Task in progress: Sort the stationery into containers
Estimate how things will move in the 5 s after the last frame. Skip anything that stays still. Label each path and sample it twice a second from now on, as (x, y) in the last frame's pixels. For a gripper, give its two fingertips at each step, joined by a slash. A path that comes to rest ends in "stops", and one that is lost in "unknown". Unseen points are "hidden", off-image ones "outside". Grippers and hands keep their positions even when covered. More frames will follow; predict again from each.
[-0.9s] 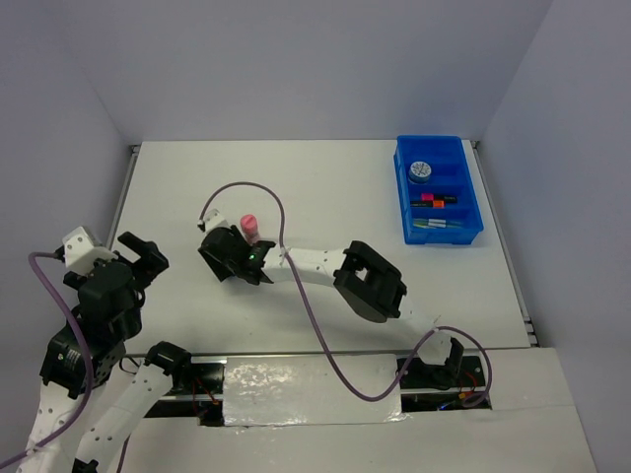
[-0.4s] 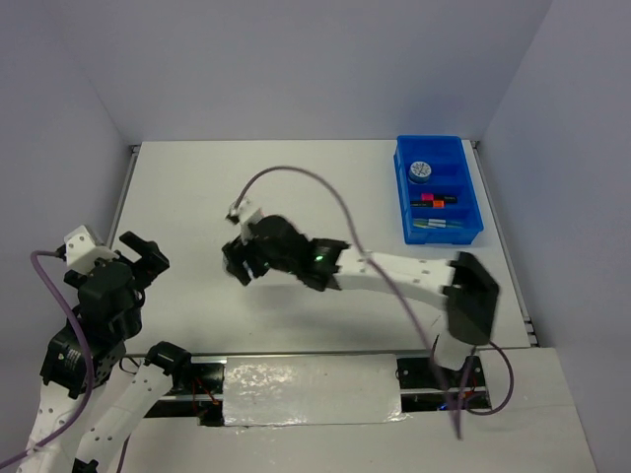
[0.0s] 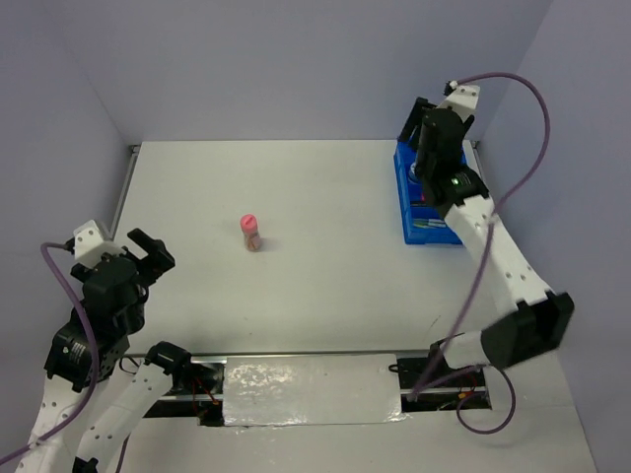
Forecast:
pink-capped tube: (250, 233) (250, 233) (250, 233) (250, 233) (250, 233) (250, 233) hidden hidden (250, 233) (272, 231) (295, 245)
robot's left gripper: (124, 261)/(160, 240) (133, 256)/(169, 238) (136, 255)/(172, 239) (138, 255)/(174, 239) (139, 254)/(175, 238) (199, 245)/(233, 237) (230, 235)/(263, 232) (228, 227)/(259, 223) (239, 218)/(255, 216) (253, 219)/(269, 215) (291, 229)/(302, 228)
robot's right gripper: (411, 122)/(438, 131) (438, 167)/(459, 175) (445, 158)/(464, 168) (439, 163)/(458, 173) (437, 151)/(462, 167) (350, 164)/(381, 167) (349, 221)/(377, 219) (349, 224)/(377, 220) (343, 226)/(370, 222) (315, 258)/(337, 239) (296, 259)/(311, 232)

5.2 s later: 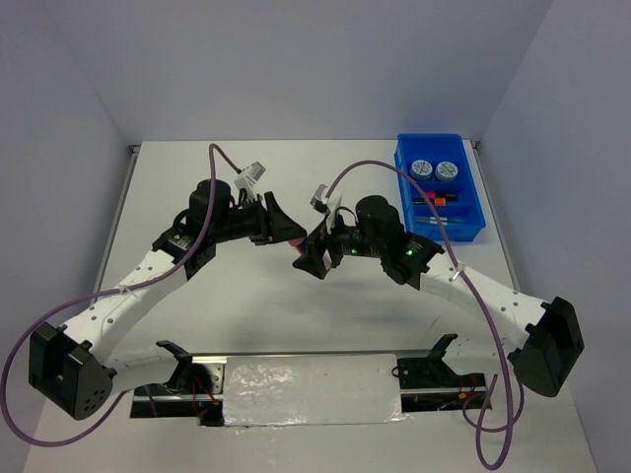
pink-capped tube: (306, 252) (307, 256) (339, 218) (403, 151) (430, 135) (432, 149) (427, 153) stops
robot's left gripper: (295, 232)/(305, 231) (293, 233)/(303, 233) (234, 179)/(265, 166) (203, 229)/(237, 226) (196, 255)/(230, 256) (197, 254)/(231, 256) (196, 254)/(230, 256) (175, 253)/(210, 247) (136, 258)/(170, 240) (116, 243)/(153, 223) (111, 257)/(149, 237)
robot's right gripper: (293, 263)/(306, 239) (296, 260)/(304, 246) (318, 232)/(329, 227) (402, 145)/(410, 158) (436, 134)/(437, 148) (432, 136)/(433, 151) (433, 124)/(434, 151) (417, 112)/(428, 139) (416, 149)/(450, 161) (448, 228)/(488, 230) (440, 241)/(480, 241)

